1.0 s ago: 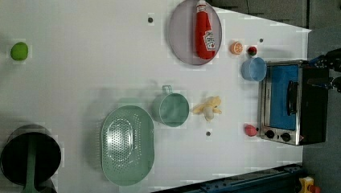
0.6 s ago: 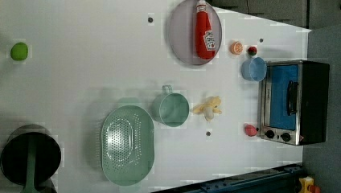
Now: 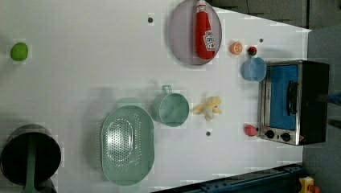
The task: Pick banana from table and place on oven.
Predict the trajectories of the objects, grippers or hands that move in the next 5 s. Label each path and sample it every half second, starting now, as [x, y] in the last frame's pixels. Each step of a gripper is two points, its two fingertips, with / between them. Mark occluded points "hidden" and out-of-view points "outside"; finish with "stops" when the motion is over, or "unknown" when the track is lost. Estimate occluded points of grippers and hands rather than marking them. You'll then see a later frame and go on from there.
peeled toy banana: [209, 108] [209, 108] [209, 108] [211, 104] [213, 100] [216, 96] [258, 98] [317, 104] [333, 109] [331, 109] [335, 104]
black robot gripper: [317, 97]/[327, 122] [240, 98]/[255, 115] [221, 93]/[235, 109] [216, 95]/[229, 108] [212, 97]/[222, 106] [209, 99]/[218, 105] [249, 102]/[257, 108] [309, 108]/[317, 112] [327, 111]/[334, 115] [324, 111]/[331, 116] [329, 107]/[337, 112]

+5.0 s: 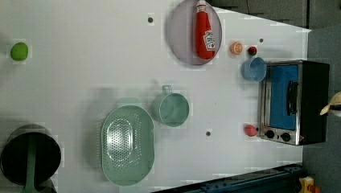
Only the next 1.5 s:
peeled toy banana: [336, 104] [321, 101] [319, 99] [319, 99]
black robot gripper: [329, 107]/[336, 111] [330, 101]/[339, 119] outside outside

